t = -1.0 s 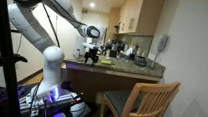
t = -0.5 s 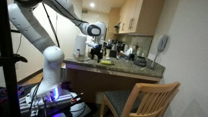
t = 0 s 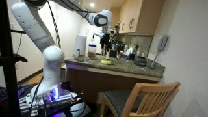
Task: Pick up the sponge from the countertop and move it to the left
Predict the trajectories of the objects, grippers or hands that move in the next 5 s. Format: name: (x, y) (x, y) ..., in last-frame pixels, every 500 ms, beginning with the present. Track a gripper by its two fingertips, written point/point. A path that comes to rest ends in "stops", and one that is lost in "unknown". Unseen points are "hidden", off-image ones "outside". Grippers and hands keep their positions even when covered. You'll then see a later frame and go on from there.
yellow sponge: (106, 62) (106, 62) (106, 62) (106, 62) (106, 62) (106, 62) (106, 62) (106, 62) (105, 61) (98, 55) (94, 54)
gripper: (108, 52)/(103, 49) (102, 56)/(98, 53) (101, 57)/(98, 53) (102, 59)/(102, 56) (103, 61)/(104, 58) (104, 62)/(104, 59) (104, 64)/(105, 61) (104, 64)/(104, 62) (103, 62)/(104, 61) (96, 56)/(96, 56) (93, 56)/(92, 55)

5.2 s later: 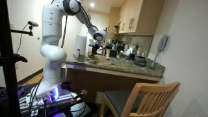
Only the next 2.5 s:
yellow sponge: (93, 54) (93, 54) (92, 54) (92, 54) (91, 55) (89, 57)
gripper: (92, 56)/(92, 55) (91, 56)/(91, 55) (91, 56)/(91, 55) (91, 55)/(90, 54) (90, 55)/(90, 53) (90, 56)/(89, 51)

